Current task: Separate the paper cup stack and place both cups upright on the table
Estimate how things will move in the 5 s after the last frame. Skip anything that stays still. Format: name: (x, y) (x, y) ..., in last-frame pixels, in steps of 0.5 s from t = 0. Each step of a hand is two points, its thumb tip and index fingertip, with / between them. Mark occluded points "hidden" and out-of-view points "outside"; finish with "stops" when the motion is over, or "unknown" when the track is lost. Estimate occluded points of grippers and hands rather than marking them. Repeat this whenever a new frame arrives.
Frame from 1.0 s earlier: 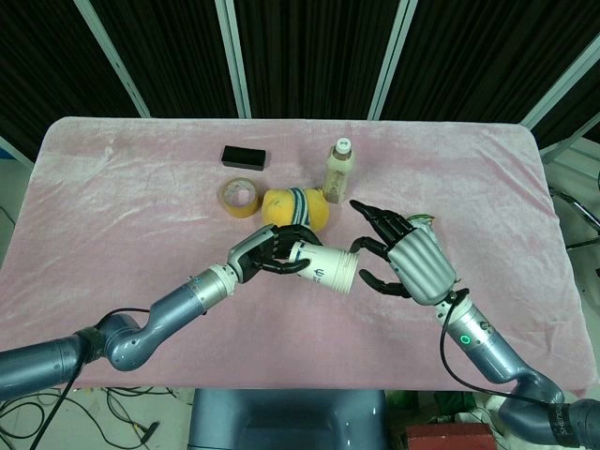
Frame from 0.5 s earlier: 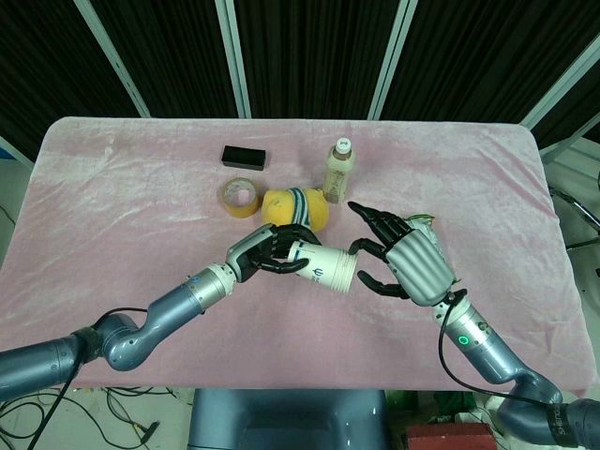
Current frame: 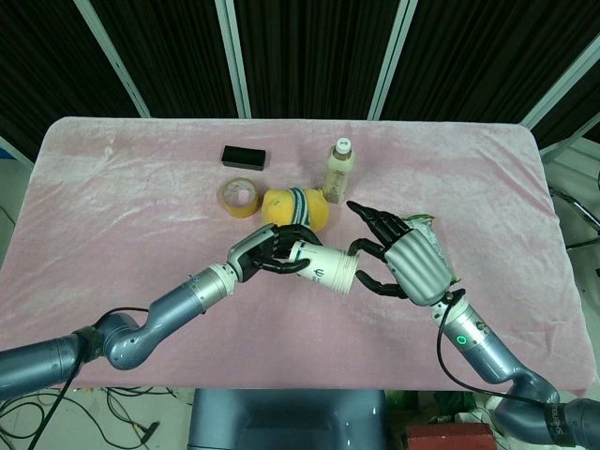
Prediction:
white printed paper cup stack: (323, 265) (326, 270) (327, 272) (326, 272) (307, 259) (265, 247) (241, 262) (224, 265) (231, 271) (229, 271) (223, 275)
white paper cup: (330, 267) (333, 272) (334, 275) (337, 278) (351, 271) (381, 266) (386, 285) (382, 301) (382, 303) (382, 310) (378, 294)
left robot hand: (308, 262)/(322, 247) (311, 266)/(324, 251) (311, 267)/(325, 253) (310, 265)/(323, 252) (294, 253)/(305, 238) (253, 245)/(263, 229) (236, 267)/(246, 244) (223, 274)/(234, 251) (230, 279)/(241, 258) (226, 280)/(237, 258) (224, 280)/(235, 259)
right robot hand: (357, 273)/(350, 254) (356, 274)/(352, 260) (356, 277)/(351, 265) (358, 279)/(353, 268) (373, 271)/(369, 259) (396, 257)/(393, 247) (392, 274)/(389, 265) (382, 288)/(381, 280) (381, 291)/(378, 284) (383, 304)/(376, 291) (381, 303)/(364, 270)

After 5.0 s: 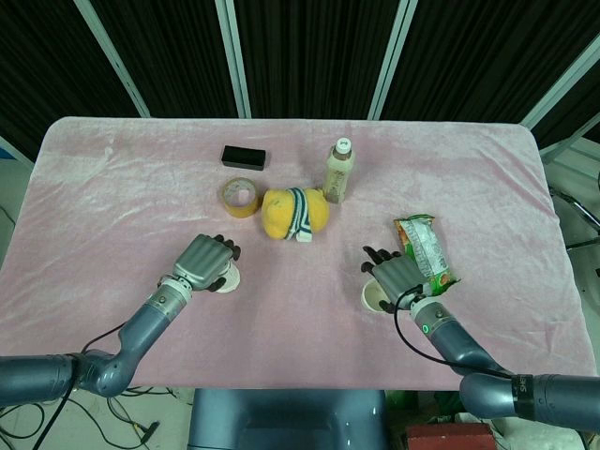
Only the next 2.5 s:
left robot hand: (224, 280)/(235, 259) (217, 291)/(247, 238) (185, 281)/(202, 218) (101, 291)/(96, 222) (59, 313)/(44, 245) (60, 313)/(45, 246)
right robot hand: (381, 303)/(364, 270) (383, 292)/(365, 248) (447, 275)/(441, 217) (528, 286)/(541, 226) (528, 324)/(541, 265) (523, 331)/(534, 272)

